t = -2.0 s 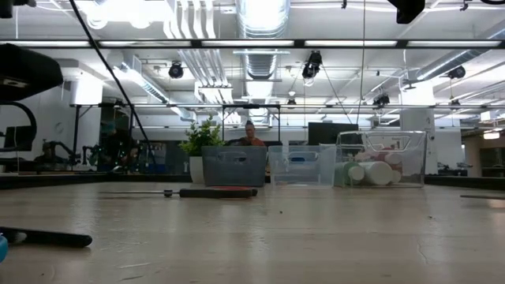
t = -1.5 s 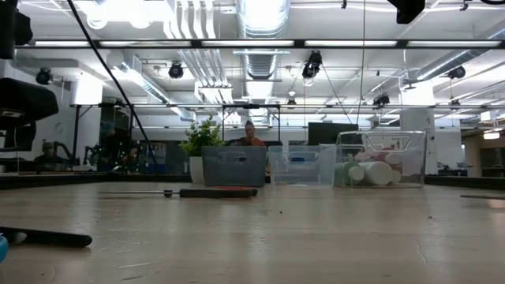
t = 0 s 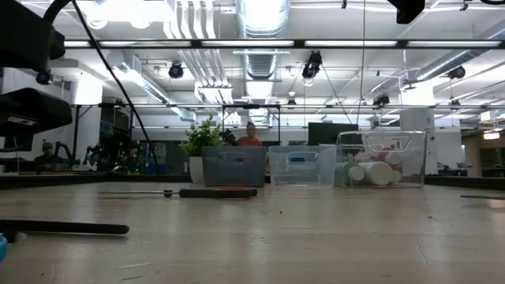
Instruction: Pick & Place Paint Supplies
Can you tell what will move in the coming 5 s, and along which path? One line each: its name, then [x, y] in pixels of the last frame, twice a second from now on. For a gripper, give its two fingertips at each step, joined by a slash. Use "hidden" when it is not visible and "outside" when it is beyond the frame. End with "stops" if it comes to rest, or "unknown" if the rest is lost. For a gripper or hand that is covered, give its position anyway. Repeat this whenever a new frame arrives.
large paintbrush with black handle and orange head: [43, 226] [54, 221] [66, 214] [70, 208] [71, 208] [72, 207] [74, 207] [79, 192] [117, 147] [208, 103] [262, 89]
robot's left gripper: outside outside outside [31, 224]/[32, 223] [39, 222]/[43, 221] [42, 217]/[46, 216] [43, 215]/[47, 213] [45, 197]/[49, 195] [129, 145]/[133, 143] [220, 99]/[223, 97] [272, 86]/[274, 84]

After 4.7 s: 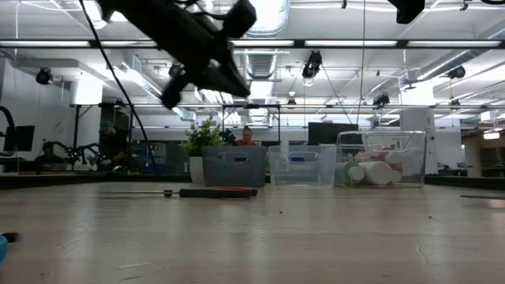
large paintbrush with black handle and orange head: [244, 85] [274, 91] [294, 119] [294, 145] [295, 170] [296, 182] stops
robot's left gripper: [248, 95]/[251, 93] [274, 93]/[276, 91] [294, 122]/[295, 121] [294, 147]/[295, 146] [291, 150]/[295, 146] [290, 151]/[296, 145] [299, 121]/[305, 115] [276, 92]/[284, 88] [240, 61]/[247, 55] [122, 29]/[118, 10] outside

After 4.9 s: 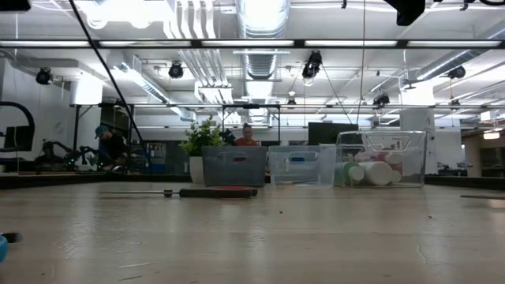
thin black paintbrush with silver ferrule: [6, 237] [6, 237] [6, 237] [6, 237] [6, 237] [6, 237] [6, 237] [7, 237] [9, 232] [13, 224] [17, 217]

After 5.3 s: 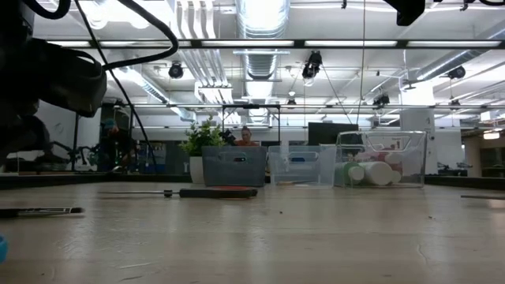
thin black paintbrush with silver ferrule: [20, 212] [19, 210] [18, 208] [17, 205] [16, 203] [16, 203] [17, 204] [17, 204] [23, 203] stops

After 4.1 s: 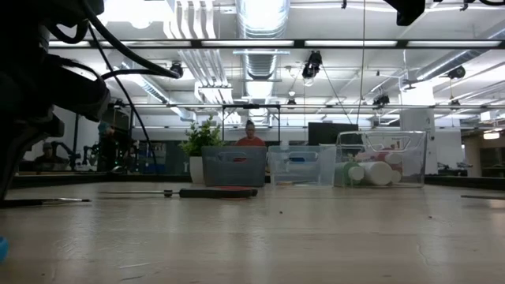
robot's left gripper: outside outside outside [14, 182]/[12, 182] [46, 180]/[31, 178] [34, 210]/[19, 212] [37, 216]/[22, 220] [53, 215]/[40, 219] [69, 221]/[61, 223] [50, 224]/[36, 226] [19, 227]/outside

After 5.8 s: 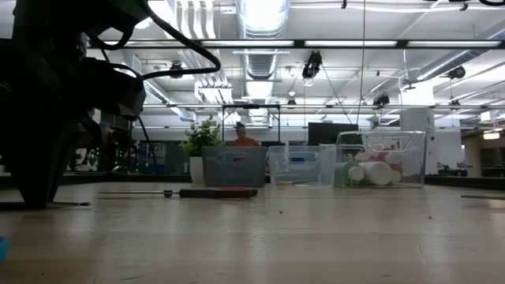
thin black paintbrush with silver ferrule: [23, 205] [23, 205] [18, 204] [14, 204] [15, 202] [16, 201] [29, 179] [60, 151] [123, 116] [185, 103] [246, 89]
robot's left gripper: [3, 228]/outside [15, 222]/[10, 223] [19, 217]/[15, 217] [14, 210]/[9, 210] [16, 208]/[12, 208] [19, 205]/[15, 205] [43, 185]/[40, 184] [96, 152]/[94, 150] [177, 100]/[176, 97] [239, 104]/[240, 102] [292, 61]/[294, 58]

